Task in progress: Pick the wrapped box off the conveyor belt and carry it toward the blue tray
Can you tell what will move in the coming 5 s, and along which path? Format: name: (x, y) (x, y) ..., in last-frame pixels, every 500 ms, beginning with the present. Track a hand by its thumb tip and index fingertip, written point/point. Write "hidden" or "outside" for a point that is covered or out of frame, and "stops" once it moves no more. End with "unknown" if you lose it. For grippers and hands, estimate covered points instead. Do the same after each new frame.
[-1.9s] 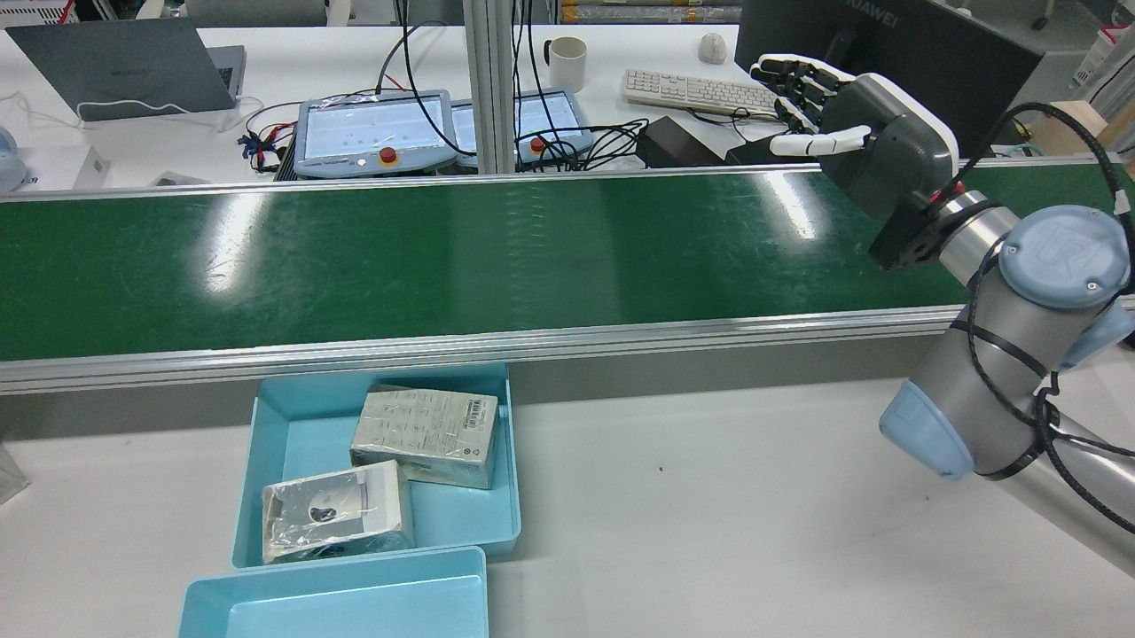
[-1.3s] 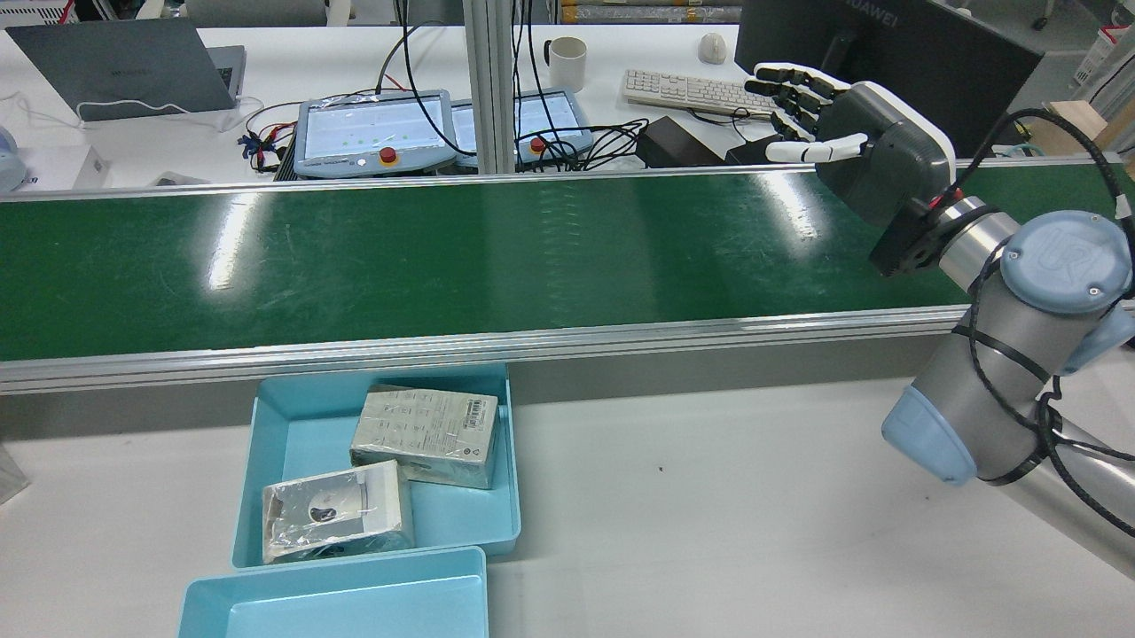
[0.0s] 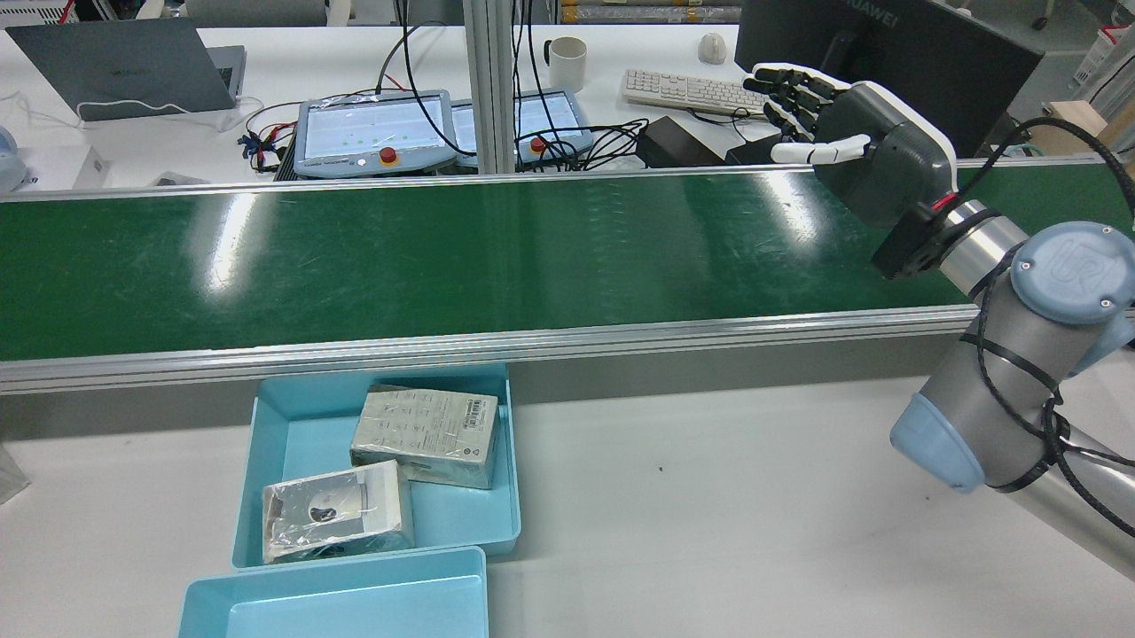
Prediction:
white plastic-wrapped box: hidden hidden hidden hidden hidden hidden hidden (7, 241) (11, 239) (34, 229) (62, 227)
five-fingered robot hand: (773, 154)/(745, 82) (777, 158)/(750, 87) (777, 155)/(750, 85) (778, 152)/(751, 81) (786, 141)/(756, 72) (798, 139)/(762, 70) (809, 138)/(767, 67) (796, 126)/(770, 66) (794, 128)/(770, 67) (794, 144)/(777, 92) (785, 144)/(765, 91)

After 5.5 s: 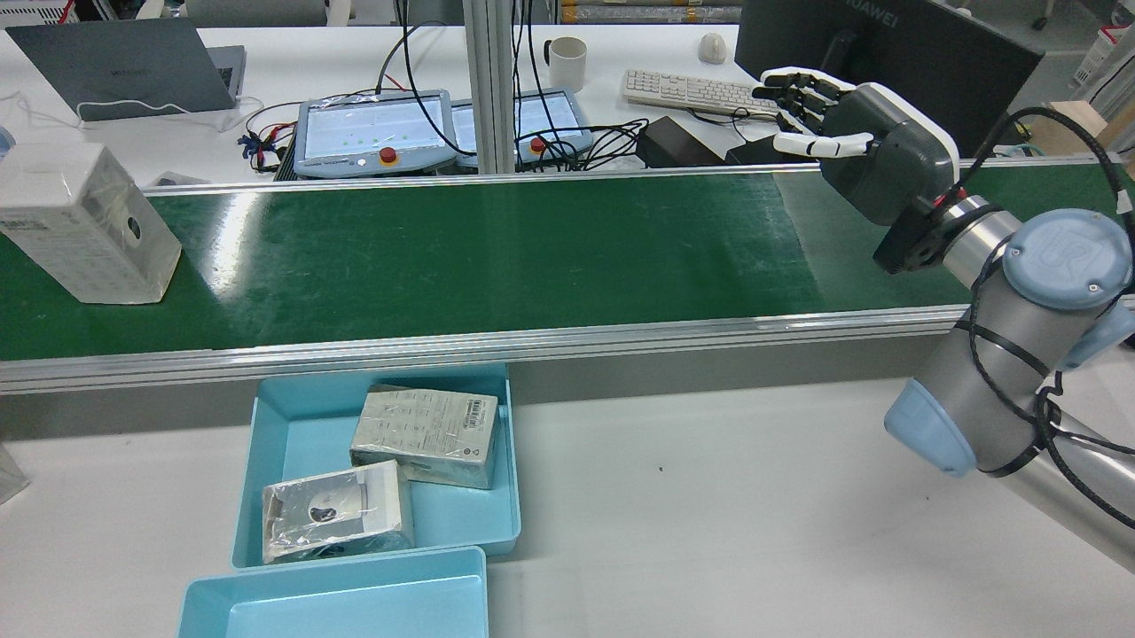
white plastic-wrapped box: (90, 225) (120, 224) (147, 222) (173, 221) (209, 220) (226, 218) (246, 218) (284, 215) (312, 214) (338, 214) (367, 211)
five-fingered robot hand: (775, 144)/(754, 90) (786, 157)/(764, 95) (790, 163)/(765, 97) (787, 162)/(761, 95) (782, 167)/(754, 99) (781, 170)/(752, 102) (780, 170)/(752, 103) (777, 177)/(749, 108) (778, 179)/(751, 114) stops

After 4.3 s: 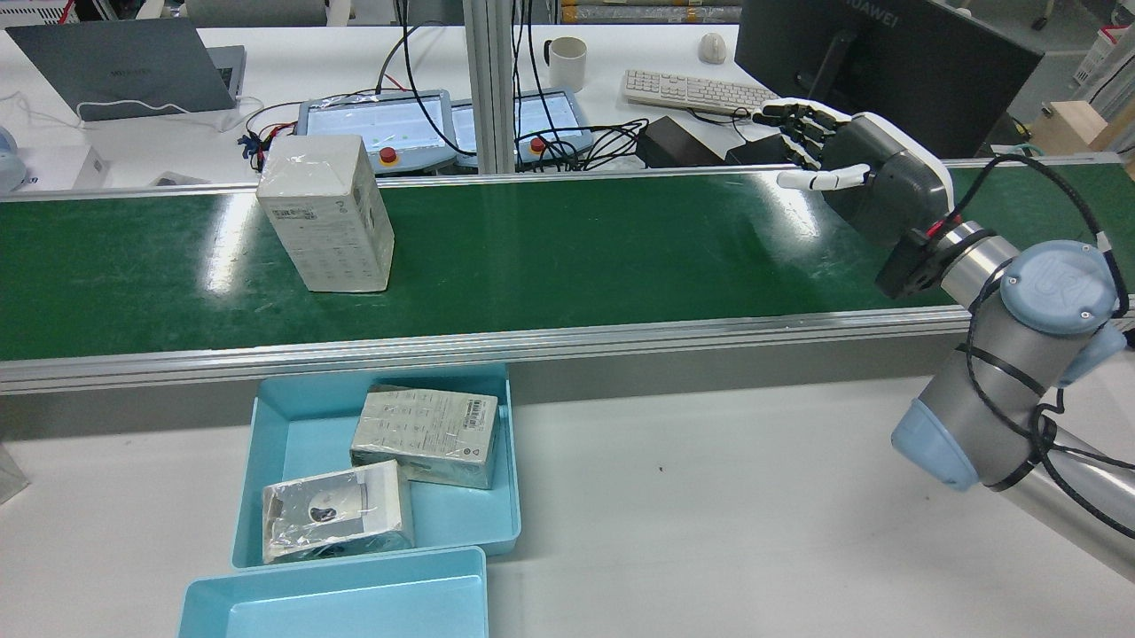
white plastic-wrapped box: (326, 214) (355, 212) (383, 211) (411, 210) (442, 209) (477, 208) (496, 206) (526, 205) (555, 204) (583, 203) (621, 201)
five-fingered robot hand: (778, 179)/(754, 117) (781, 182)/(756, 119) (781, 185)/(756, 121) (780, 188)/(754, 123) (778, 190)/(751, 124) (777, 191)/(750, 124) (774, 194)/(748, 126) (773, 196)/(746, 129) (772, 197)/(744, 132) (765, 203)/(738, 139) (756, 209)/(729, 148)

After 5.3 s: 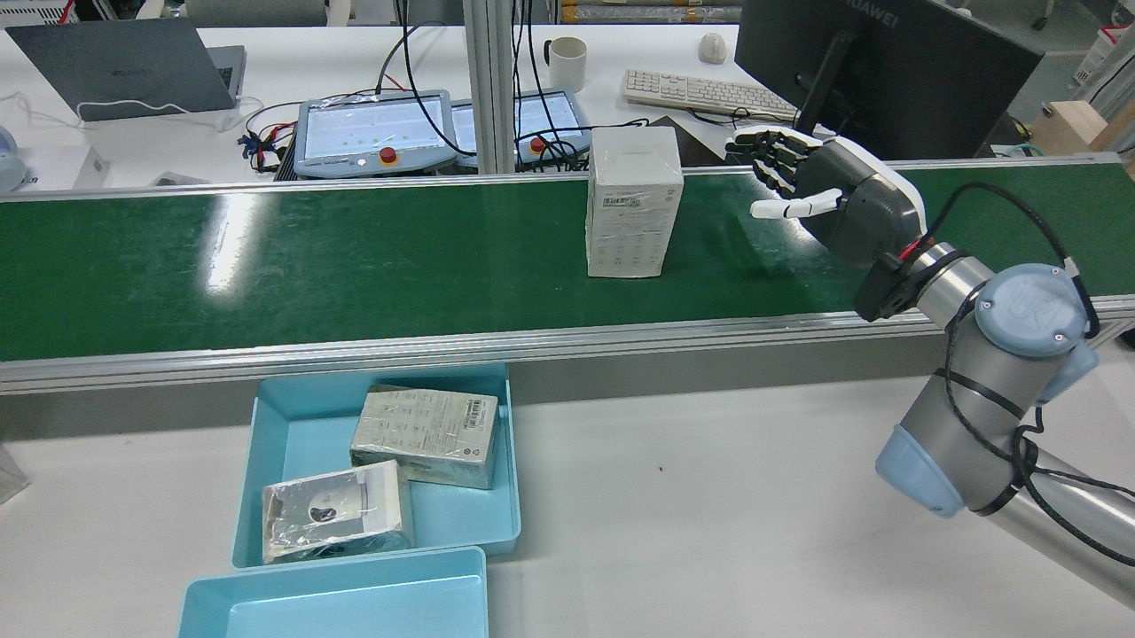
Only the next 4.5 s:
white plastic-wrapped box: (633, 200) (661, 200) (689, 199) (715, 198) (729, 196) (701, 194) (673, 192) (649, 200) (422, 376) (404, 385)
five-fingered robot hand: (752, 209)/(725, 147) (750, 211)/(724, 149) (750, 211)/(724, 149) (750, 212)/(724, 150) (744, 210)/(721, 148) (714, 197)/(697, 135) (684, 184)/(673, 122) (660, 184)/(651, 122) (413, 381)/(408, 289) (399, 409)/(392, 303)

